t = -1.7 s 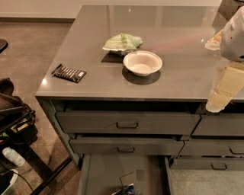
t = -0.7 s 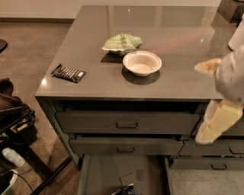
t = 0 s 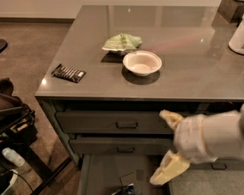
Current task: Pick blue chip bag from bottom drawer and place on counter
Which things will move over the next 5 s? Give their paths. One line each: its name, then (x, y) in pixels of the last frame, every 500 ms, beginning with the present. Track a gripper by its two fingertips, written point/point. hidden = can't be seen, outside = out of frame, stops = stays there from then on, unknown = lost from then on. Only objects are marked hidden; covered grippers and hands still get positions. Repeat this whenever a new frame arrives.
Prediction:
robot gripper: (161, 113)/(153, 182) (156, 120)/(147, 186) (154, 138)/(144, 191) (152, 159)/(142, 193) (151, 165)/(139, 193) (152, 167)/(138, 193) (149, 167)/(133, 193) (144, 167)/(126, 193) (140, 169)/(121, 193) (137, 168)/(119, 193) (134, 162)/(115, 193)

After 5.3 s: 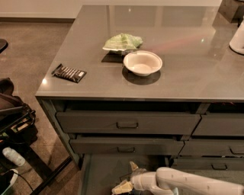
robot gripper: (131, 162)/(113, 192) (132, 164)/(114, 192) (135, 166)/(117, 193) (140, 168)/(122, 193) (142, 168)/(123, 193) (142, 171)/(123, 193) (144, 178)/(125, 193) (142, 188)/(127, 193) (138, 193)/(130, 193) (136, 193)/(131, 193) (135, 193)/(132, 193)

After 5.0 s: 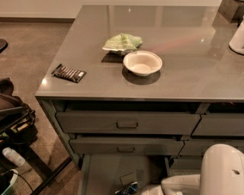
blue chip bag: (130, 192) (130, 193) (130, 193) (131, 191) (132, 189) (134, 186) (134, 181) (136, 167) (138, 159) (139, 149) (141, 140)
robot gripper: (135, 193)/(132, 193) (135, 193)/(133, 193) (135, 193)/(133, 193) (135, 193)/(133, 193) (136, 191)/(135, 193) (140, 187)/(137, 193) (140, 182)/(135, 189) (141, 167)/(137, 174) (141, 161)/(137, 168) (141, 153)/(137, 161) (141, 144)/(138, 153)

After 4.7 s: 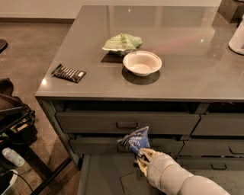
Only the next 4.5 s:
blue chip bag: (140, 146) (141, 137) (143, 127) (145, 113) (148, 89) (156, 69) (162, 60) (166, 63) (167, 65) (167, 65)
robot gripper: (141, 150)/(137, 158) (142, 141)/(138, 150) (142, 133)/(139, 142) (145, 119)/(143, 129) (151, 94)/(149, 106) (163, 74)/(161, 85) (171, 63)/(169, 73) (173, 66)/(171, 75) (175, 68)/(172, 77) (174, 68)/(172, 77)

